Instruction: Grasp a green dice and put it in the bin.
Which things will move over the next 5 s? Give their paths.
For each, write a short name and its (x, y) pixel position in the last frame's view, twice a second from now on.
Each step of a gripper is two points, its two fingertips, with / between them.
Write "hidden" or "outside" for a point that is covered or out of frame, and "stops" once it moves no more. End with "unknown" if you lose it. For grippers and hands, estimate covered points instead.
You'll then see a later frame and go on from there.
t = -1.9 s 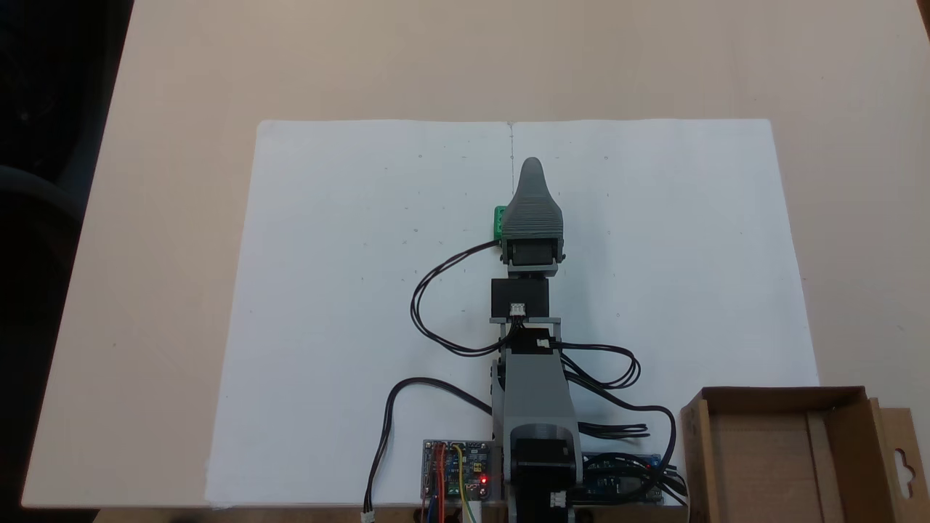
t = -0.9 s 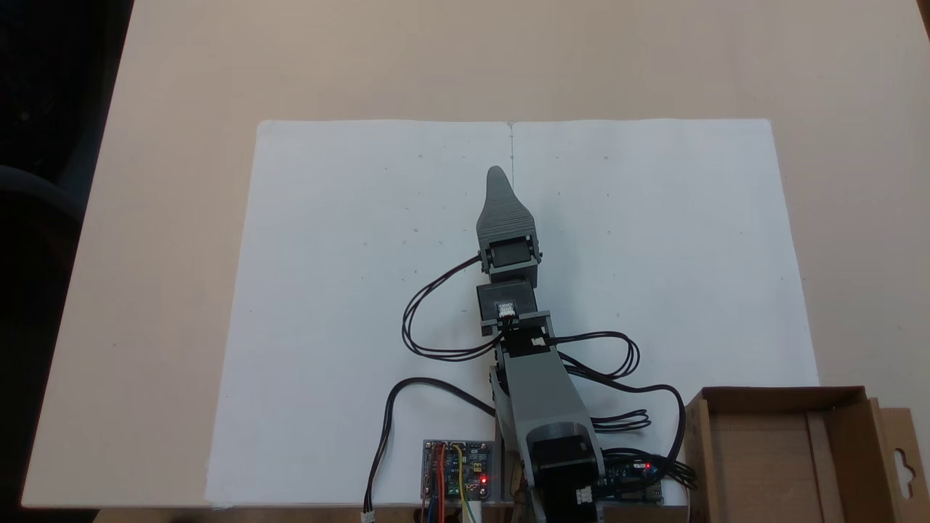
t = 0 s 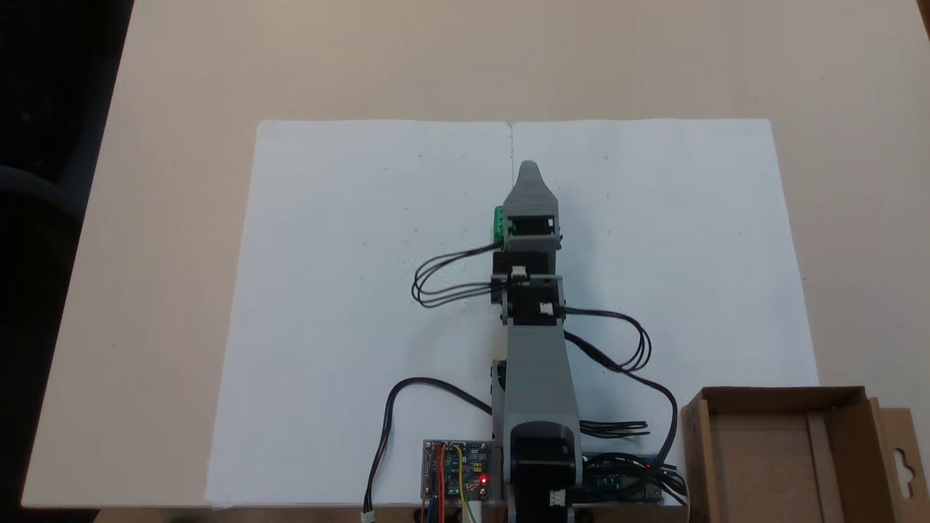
gripper: (530, 157)/(526, 198) (508, 131)/(507, 184) (508, 194)/(506, 244) (511, 174)/(502, 221) (511, 178)/(502, 223) (509, 188)/(500, 231) (510, 192)/(501, 234) (511, 193)/(502, 234) (519, 194)/(509, 233) (513, 197)/(504, 235) (513, 201)/(505, 237)

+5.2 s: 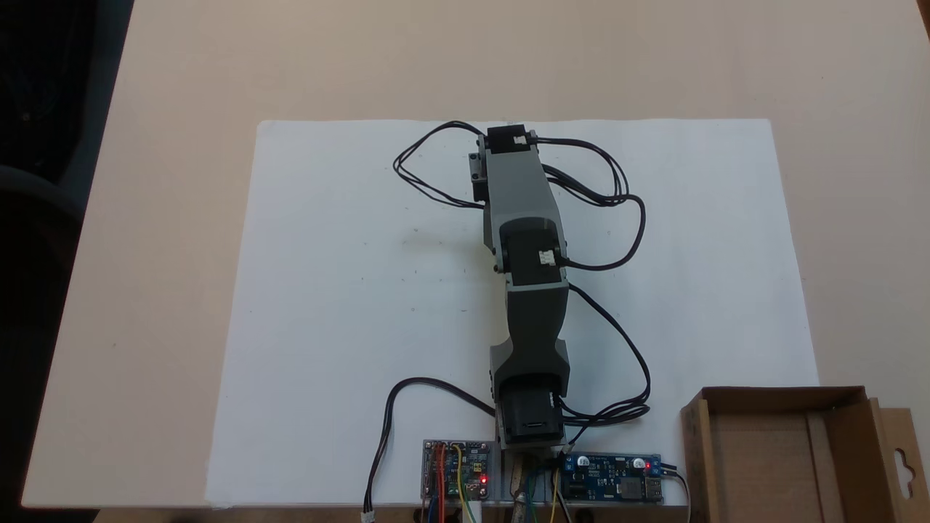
gripper: (513, 204)/(505, 239) (512, 203)/(505, 237) (518, 203)/(511, 236) (519, 207)/(514, 229) (546, 189)/(539, 210) (701, 154)/(680, 173) (846, 240)/(815, 253) (903, 393)/(867, 397) (838, 466)/(806, 472) (819, 467)/(788, 473) (867, 456)/(811, 469)

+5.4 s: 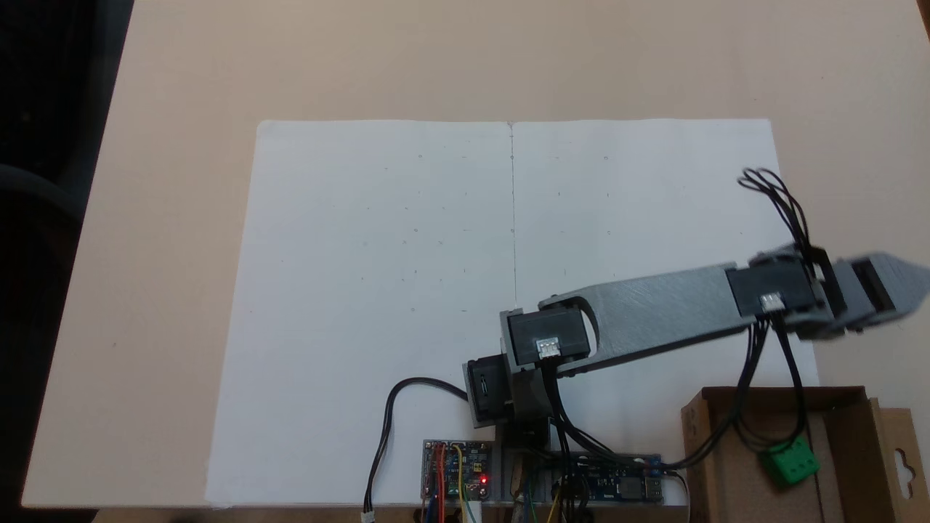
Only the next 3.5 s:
gripper: outside/(887, 294) (730, 30)/(693, 81) (547, 63)/(535, 118) (529, 128)/(519, 175) (522, 152)/(519, 190) (498, 155)/(499, 179) (514, 161)/(514, 175) (552, 164)/(551, 179)

